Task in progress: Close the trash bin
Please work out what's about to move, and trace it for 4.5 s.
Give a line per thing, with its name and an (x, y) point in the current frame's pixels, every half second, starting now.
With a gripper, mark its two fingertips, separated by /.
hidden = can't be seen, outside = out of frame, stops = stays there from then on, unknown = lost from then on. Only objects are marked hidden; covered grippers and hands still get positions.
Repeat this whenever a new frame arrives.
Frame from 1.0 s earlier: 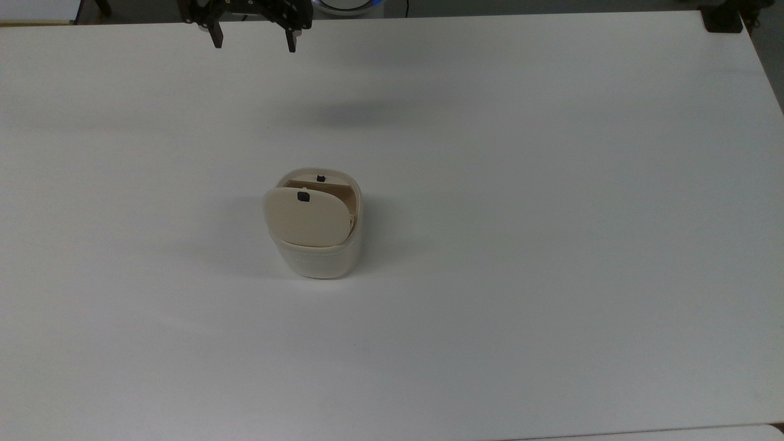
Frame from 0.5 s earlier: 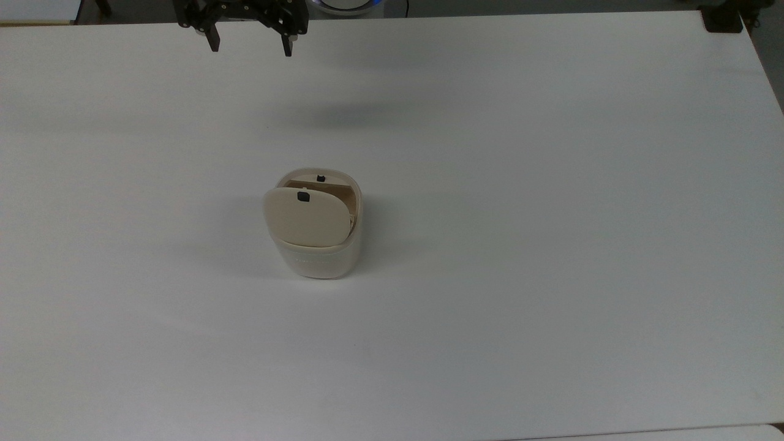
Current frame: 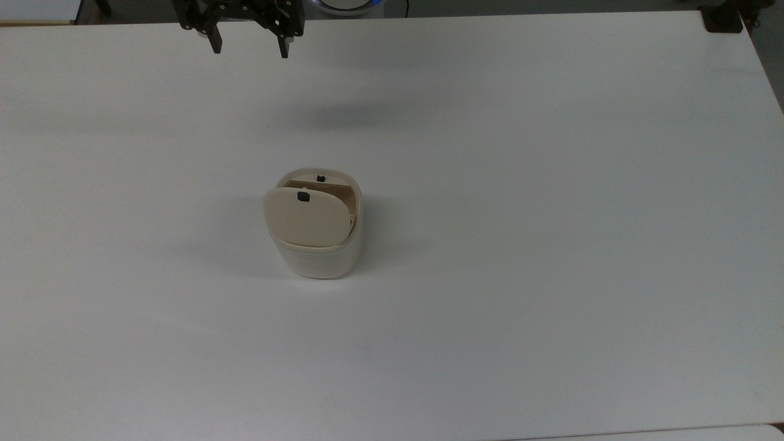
gripper: (226, 54)/(286, 58) (254, 62)/(261, 63) (280, 119)/(280, 119) (289, 198)/(289, 198) (308, 212)/(309, 212) (316, 193)/(317, 193) (320, 193)/(321, 193) (321, 194)/(321, 194) (308, 136)/(319, 136) (242, 42)/(308, 46)

